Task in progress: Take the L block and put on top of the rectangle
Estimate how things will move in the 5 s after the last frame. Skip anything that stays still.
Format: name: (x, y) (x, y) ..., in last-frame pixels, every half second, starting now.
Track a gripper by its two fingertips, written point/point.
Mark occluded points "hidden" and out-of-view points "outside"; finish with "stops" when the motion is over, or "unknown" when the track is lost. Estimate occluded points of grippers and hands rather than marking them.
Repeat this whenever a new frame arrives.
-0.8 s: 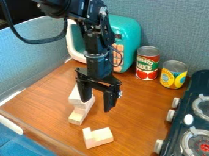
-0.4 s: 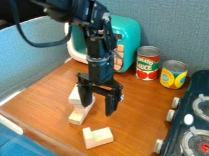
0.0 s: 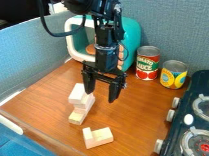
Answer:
L-shaped wooden block: (98, 138) (98, 138) (98, 138) (98, 138) (96, 139) (92, 103) (92, 84) (82, 82) (80, 84) (78, 86) (78, 88)
black robot gripper: (89, 93)/(111, 102) (93, 107)/(109, 119) (95, 118)/(109, 133) (95, 130)/(109, 145) (95, 133)/(105, 144) (88, 96)/(103, 106) (85, 82)/(103, 87) (74, 81)/(92, 83) (72, 84)/(90, 85) (71, 86)/(87, 87) (69, 87)/(88, 87)

